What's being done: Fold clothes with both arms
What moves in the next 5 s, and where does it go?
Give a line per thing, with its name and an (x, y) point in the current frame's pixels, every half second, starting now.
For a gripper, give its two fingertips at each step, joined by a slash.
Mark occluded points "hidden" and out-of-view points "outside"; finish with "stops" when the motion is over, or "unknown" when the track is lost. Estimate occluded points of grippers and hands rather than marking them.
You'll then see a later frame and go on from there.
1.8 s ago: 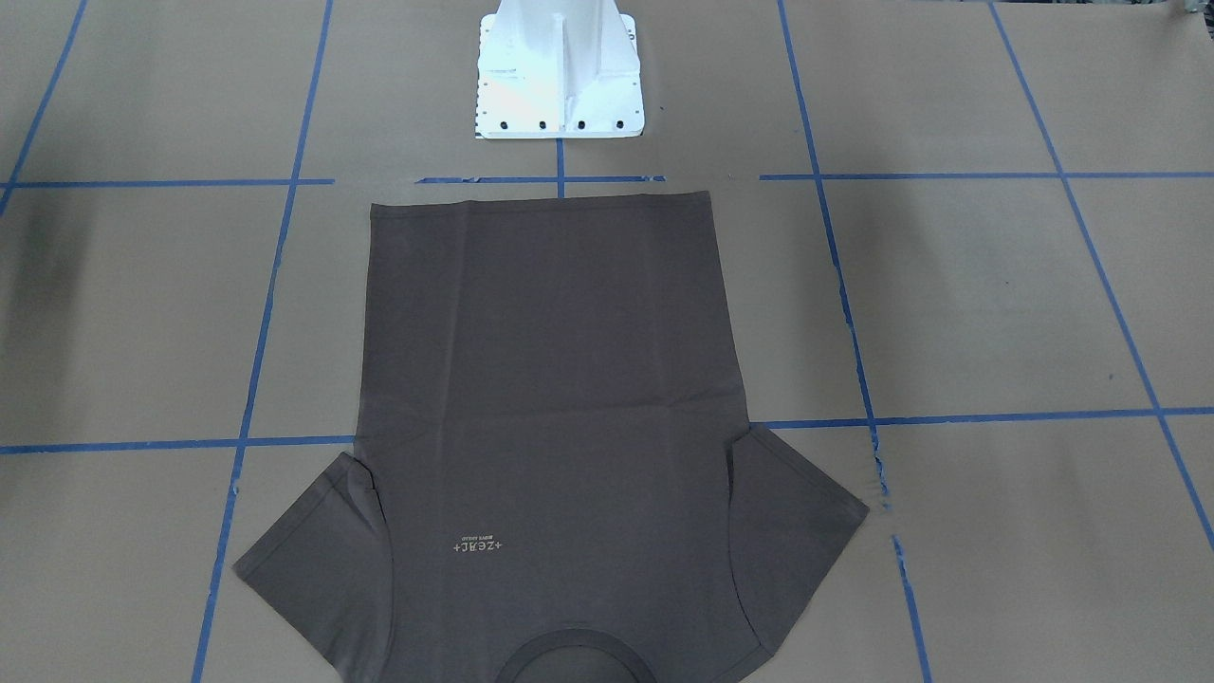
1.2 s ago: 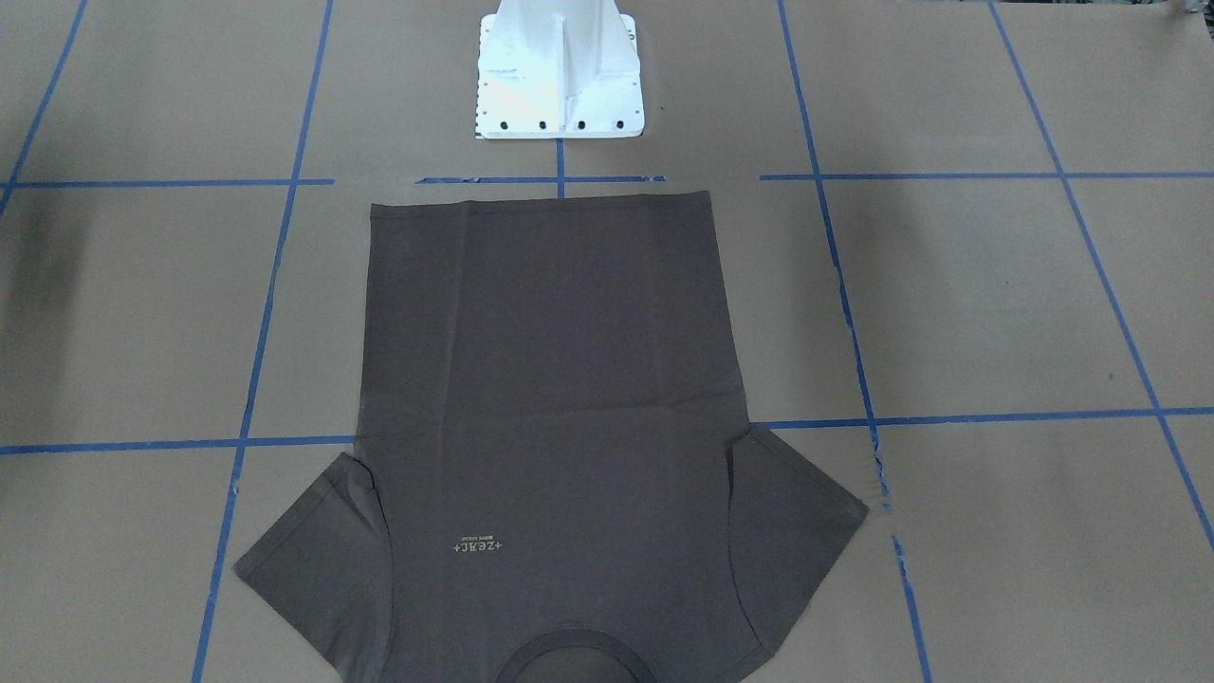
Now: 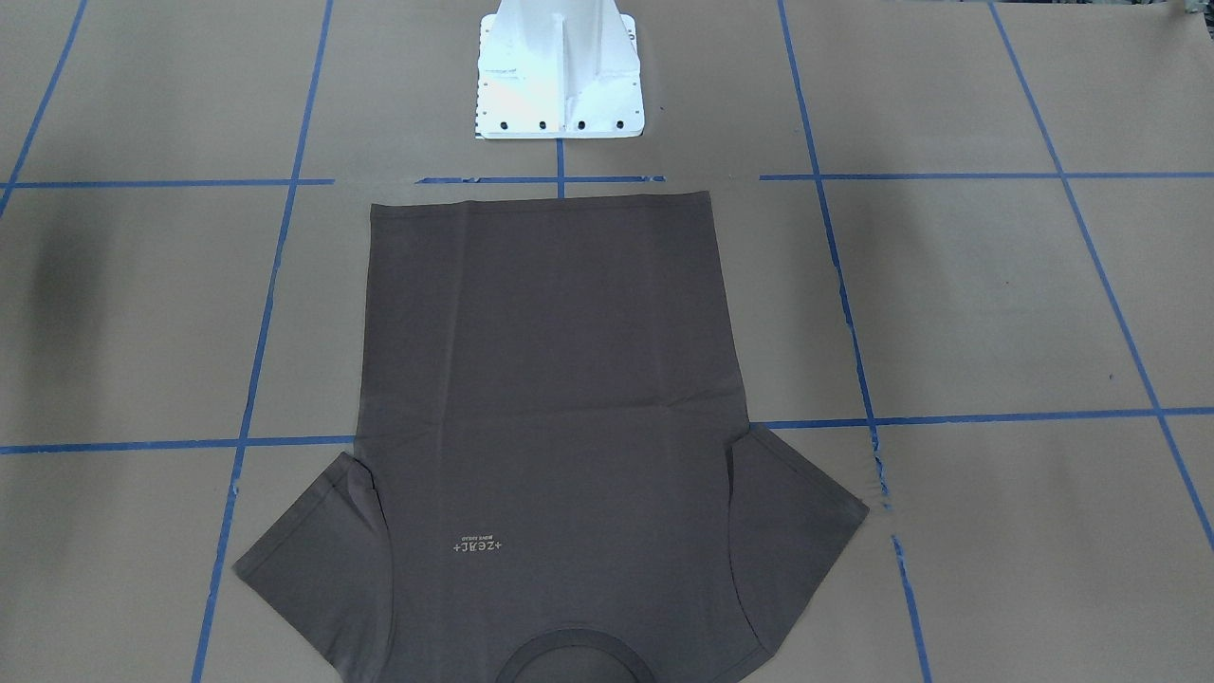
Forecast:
robot's right gripper: outside (24, 449)/outside (141, 502)/(57, 533) (240, 553)/(165, 549) (277, 567)/(208, 559) (267, 572)/(211, 564) (261, 576)/(215, 568) (246, 576)/(241, 575) (264, 578)/(263, 578) (375, 558)/(374, 558) (399, 561)/(398, 561)

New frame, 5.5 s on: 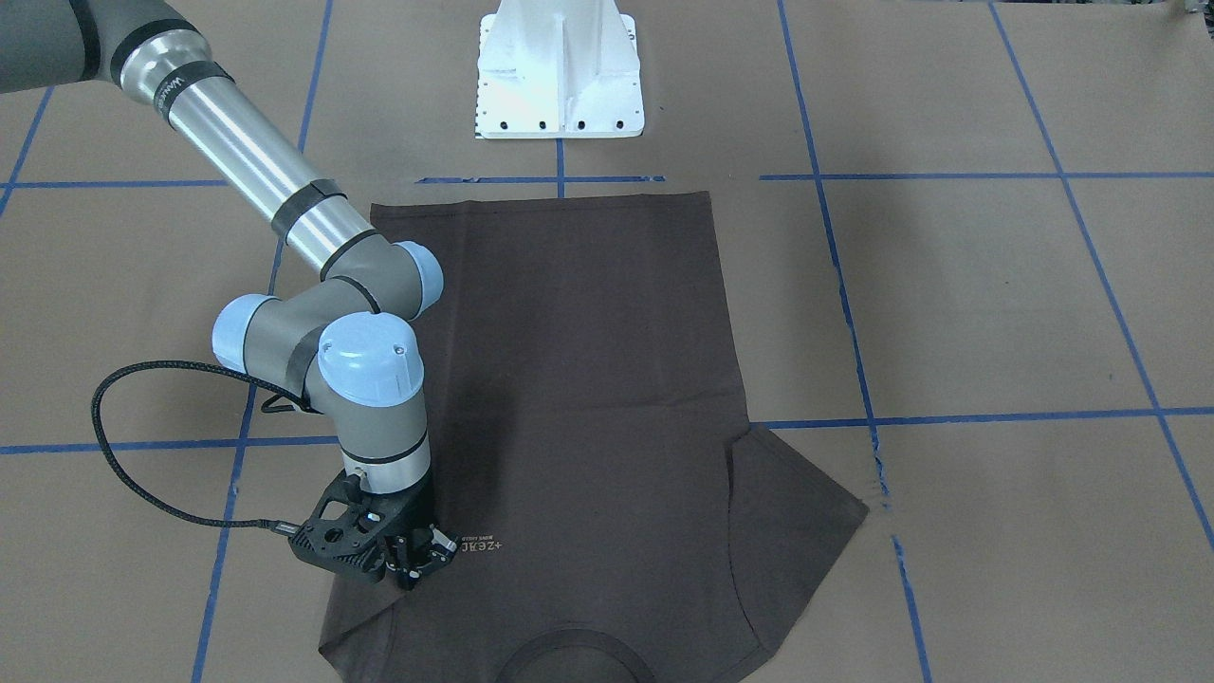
robot's left gripper: outside outside outside/(1176, 291) (1098, 340)/(1035, 325) (959, 435)/(897, 435) (895, 483)/(844, 487) (877, 495)/(834, 500) (871, 505)/(839, 509) (872, 510)/(843, 513) (847, 517)/(846, 517) (773, 523)/(772, 524)
robot's right gripper: (409, 583)/(408, 583) (428, 586)/(404, 578) (385, 491)/(320, 473) (331, 401)/(266, 389) (308, 370)/(242, 359) (293, 351)/(229, 341) stops

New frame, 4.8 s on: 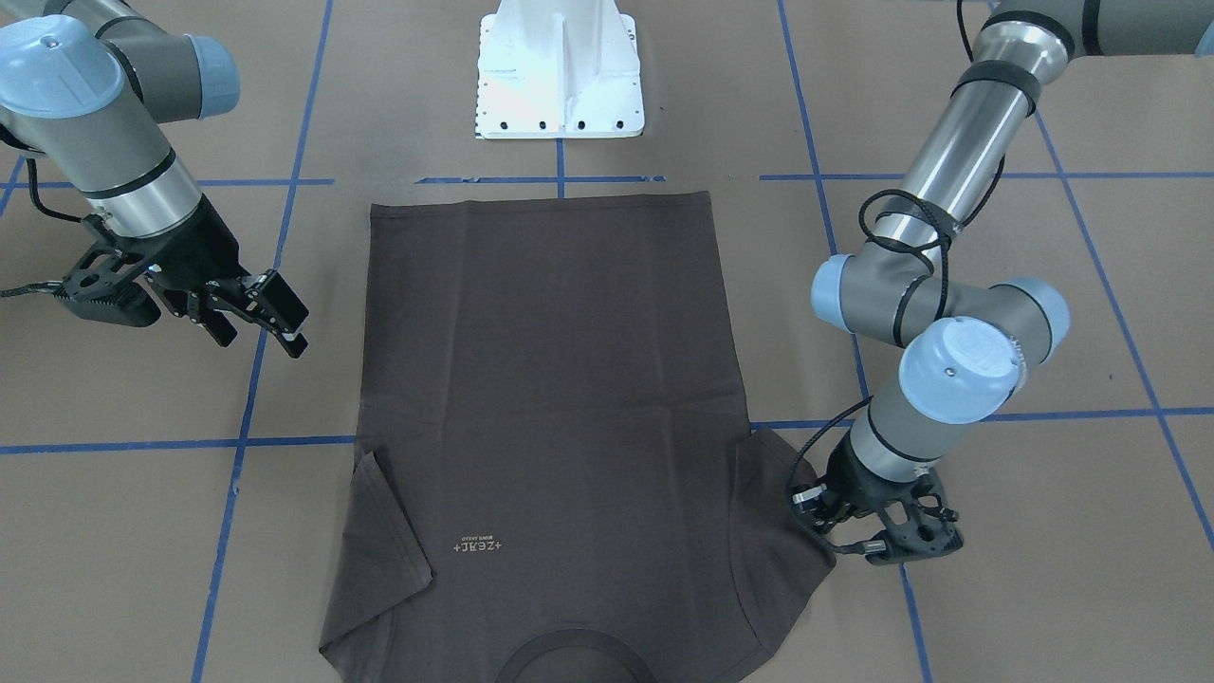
robot's left gripper: (817, 525)/(816, 525) (727, 514)/(726, 514) (705, 515)/(703, 515) (703, 525)/(701, 526) (695, 517)/(680, 520) (675, 401)/(625, 402) (668, 280)/(615, 268) (681, 247)/(624, 237) stops
robot's right gripper: (299, 353)/(235, 343) (300, 355)/(235, 345) (302, 355)/(238, 345) (304, 354)/(240, 344) (314, 348)/(250, 338) (388, 260)/(328, 257) (422, 208)/(372, 199) (394, 220)/(354, 206) (390, 223)/(356, 211) (385, 220)/(368, 213) (387, 217)/(370, 210)

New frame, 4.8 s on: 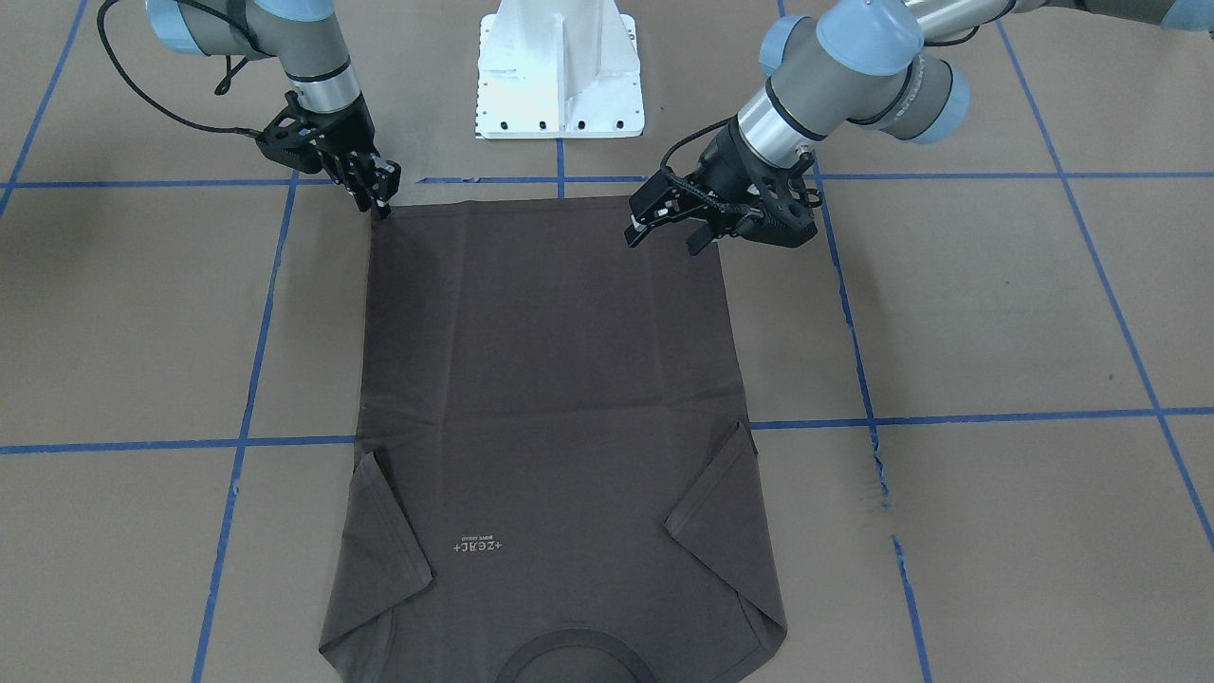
dark brown T-shirt: (552, 450) (552, 450) (550, 448) (549, 445) (548, 441) (548, 440) (548, 440) (547, 435) (542, 406) (536, 376) (531, 358)
robot's left gripper: (685, 252)/(629, 244) (686, 252)/(630, 244) (699, 235)/(642, 231) (711, 193)/(658, 199) (715, 190)/(669, 200) (718, 194)/(677, 204) (714, 194)/(680, 202) (698, 197)/(692, 198) (685, 177)/(684, 177) (677, 115)/(676, 115) (670, 107)/(670, 107)
robot's right gripper: (386, 218)/(369, 211) (380, 214)/(376, 213) (385, 199)/(384, 199) (386, 187)/(385, 187) (383, 187)/(382, 187) (381, 188)/(380, 187) (382, 187)/(382, 187) (384, 187)/(383, 186) (382, 179)/(381, 179) (363, 110)/(362, 110) (357, 129)/(356, 129)

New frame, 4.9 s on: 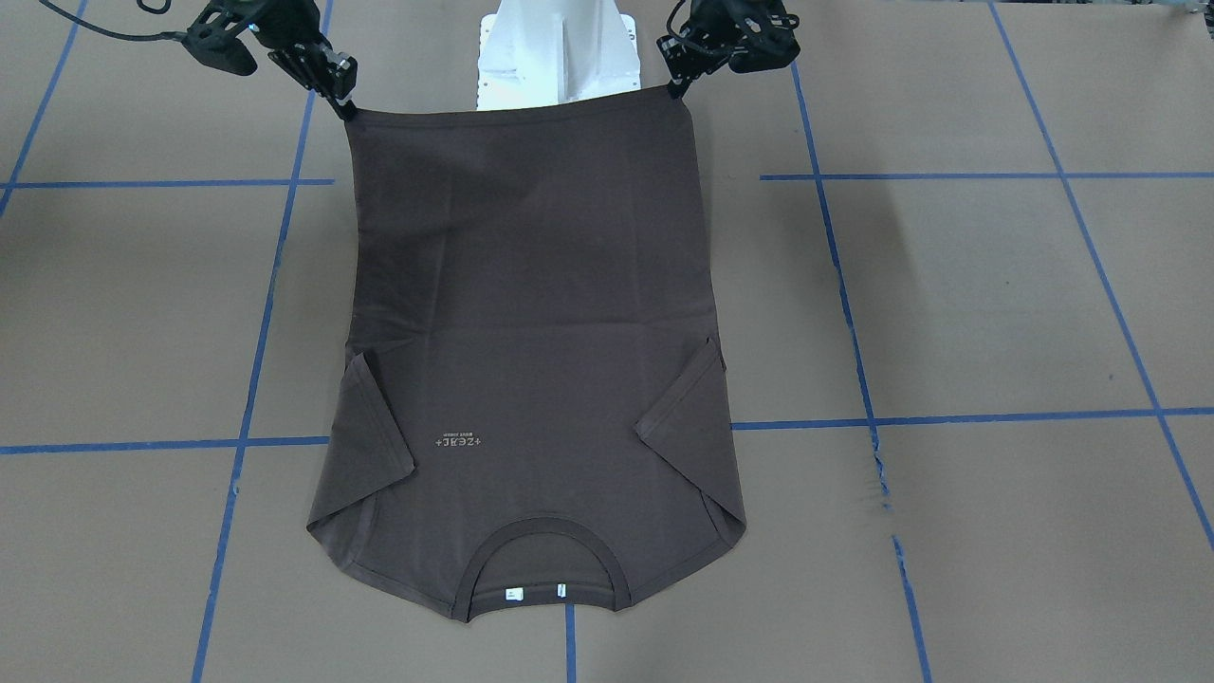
dark brown T-shirt: (531, 351) (531, 394) (531, 433) (531, 443) (531, 453) (531, 459) (531, 459) (531, 459) (531, 459) (531, 459) (517, 430)
robot's left gripper: (670, 95)/(669, 96) (671, 212)/(671, 213) (700, 370)/(699, 370) (733, 459)/(732, 460) (737, 490)/(736, 490) (749, 495)/(737, 499) (765, 453)/(742, 457) (758, 435)/(732, 438) stops
robot's right gripper: (354, 120)/(353, 120) (366, 223)/(365, 223) (340, 381)/(339, 380) (295, 494)/(295, 494) (298, 529)/(297, 528) (328, 533)/(309, 523) (335, 475)/(310, 463) (347, 389)/(319, 374) (354, 352)/(323, 337) (365, 348)/(336, 335) (354, 339)/(353, 339)

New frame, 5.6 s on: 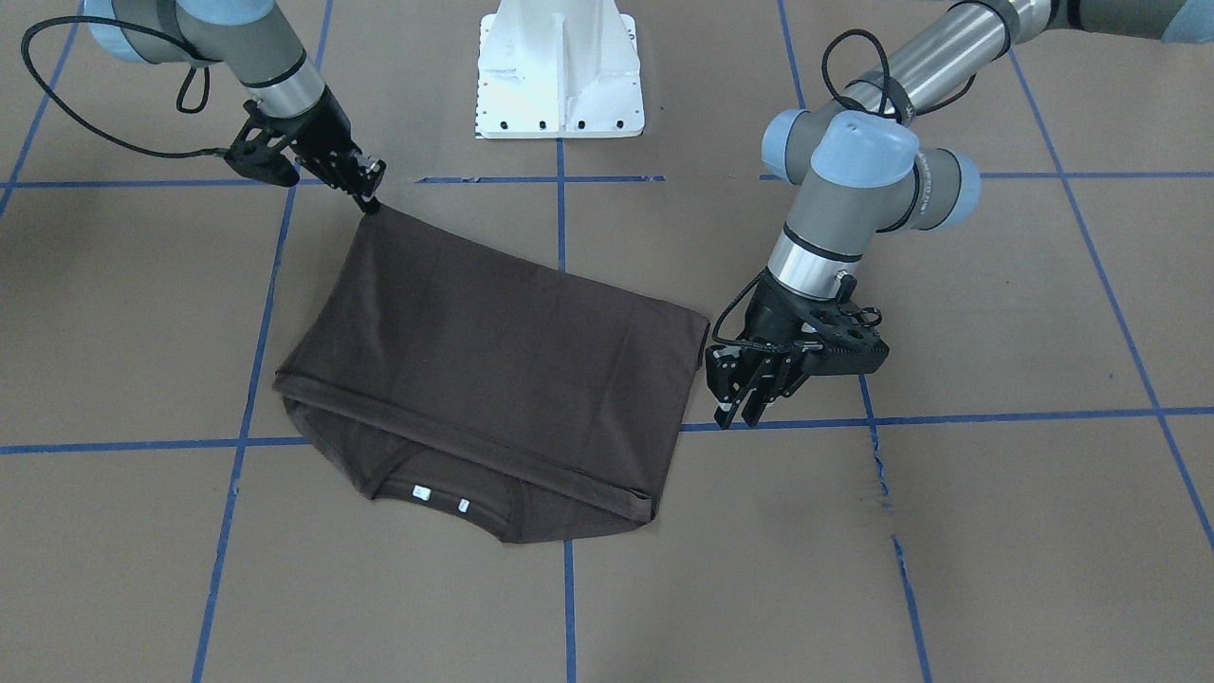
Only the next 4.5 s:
dark brown T-shirt: (493, 381) (476, 323) (465, 286) (465, 286) (465, 286) (465, 286) (465, 286) (501, 317) (552, 359) (602, 401)
robot's left gripper: (748, 424)/(723, 427) (708, 363)/(684, 364) (686, 302)/(662, 304) (689, 287)/(665, 291) (685, 287)/(662, 292) (683, 290)/(668, 293) (671, 286)/(671, 286) (702, 295)/(702, 295) (757, 400)/(757, 400) (753, 548)/(753, 548)
robot's right gripper: (376, 209)/(375, 209) (419, 95)/(416, 94) (434, 100)/(393, 93) (420, 126)/(371, 116) (417, 130)/(368, 119) (416, 130)/(366, 119) (415, 132)/(366, 121) (414, 133)/(365, 122) (407, 140)/(359, 128) (402, 150)/(354, 138)

